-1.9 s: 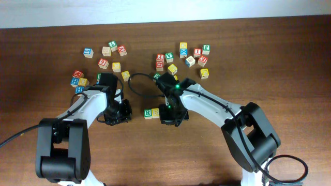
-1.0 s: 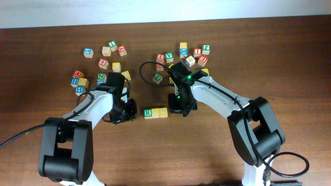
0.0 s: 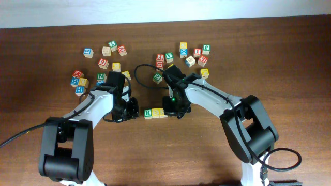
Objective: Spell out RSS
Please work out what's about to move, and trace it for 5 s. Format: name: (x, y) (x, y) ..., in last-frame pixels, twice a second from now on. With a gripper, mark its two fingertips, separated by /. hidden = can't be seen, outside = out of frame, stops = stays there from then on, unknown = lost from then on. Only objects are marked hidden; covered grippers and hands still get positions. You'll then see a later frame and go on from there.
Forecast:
robot's left gripper: (135, 116)/(135, 116) (137, 115)/(137, 115) (141, 115)/(141, 115) (140, 114)/(140, 114) (139, 117)/(139, 117) (112, 113)/(129, 106) (97, 119)/(118, 109) (96, 120)/(117, 109) (96, 120)/(118, 108) (96, 120)/(118, 108) (101, 119)/(113, 113)
robot's right gripper: (169, 114)/(169, 114) (167, 114)/(167, 114) (167, 114)/(167, 114) (166, 114)/(167, 114) (171, 114)/(171, 114) (170, 122)/(170, 122) (168, 120)/(168, 120) (165, 119)/(165, 119) (163, 119)/(163, 119) (163, 119)/(163, 119) (167, 120)/(167, 120)

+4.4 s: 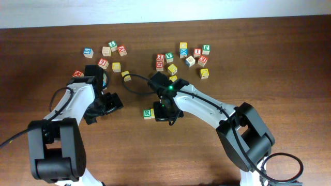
robot's left gripper: (96, 120)/(118, 108) (99, 120)/(115, 111) (101, 120)/(113, 113) (100, 120)/(114, 113) (100, 120)/(114, 113) (100, 121)/(114, 113) (113, 116)/(113, 116) (127, 112)/(127, 112) (129, 112)/(129, 112) (129, 112)/(129, 112) (124, 111)/(124, 111)
robot's right gripper: (163, 119)/(163, 119) (166, 122)/(166, 122) (173, 107)/(173, 107) (168, 111)/(168, 111) (166, 113)/(166, 113) (165, 113)/(165, 113) (169, 112)/(169, 112) (168, 113)/(168, 113) (170, 115)/(171, 115) (163, 123)/(163, 123) (161, 123)/(162, 123)

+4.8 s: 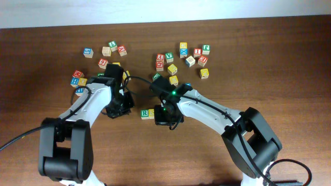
robot's left gripper: (128, 112)/(128, 112) (124, 112)/(124, 112) (124, 112)/(124, 112) (124, 112)/(124, 112) (124, 112)/(124, 112) (124, 112)/(124, 112) (124, 113)/(124, 113) (134, 115)/(134, 115) (137, 114)/(137, 114) stops
robot's right gripper: (162, 123)/(162, 123) (161, 123)/(161, 123) (160, 121)/(160, 121) (159, 120)/(159, 120) (159, 122)/(159, 122) (171, 116)/(171, 116) (169, 114)/(169, 114) (168, 114)/(168, 114) (167, 114)/(167, 114) (164, 114)/(164, 114) (164, 114)/(164, 114)

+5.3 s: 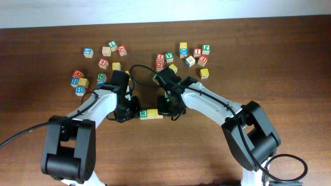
robot's left gripper: (137, 115)/(137, 115) (134, 116)/(137, 114) (113, 113)/(117, 111) (67, 115)/(87, 98) stops
robot's right gripper: (163, 113)/(163, 113) (168, 116)/(168, 116) (176, 101)/(176, 101) (207, 94)/(214, 94) (221, 126)/(251, 129) (220, 128)/(250, 131) (227, 113)/(256, 113) (231, 117)/(259, 111) (227, 116)/(254, 109) (227, 114)/(256, 105) (224, 112)/(251, 105)

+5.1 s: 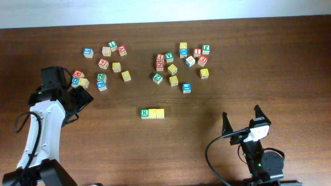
robot's left gripper: (66, 116)/(86, 99) (66, 116)/(86, 99) (66, 116)/(86, 99) (65, 117)/(85, 99) (56, 102)/(82, 86) (59, 108)/(94, 106) (75, 111)/(107, 112) (84, 112)/(115, 116) (85, 118)/(113, 118) stops

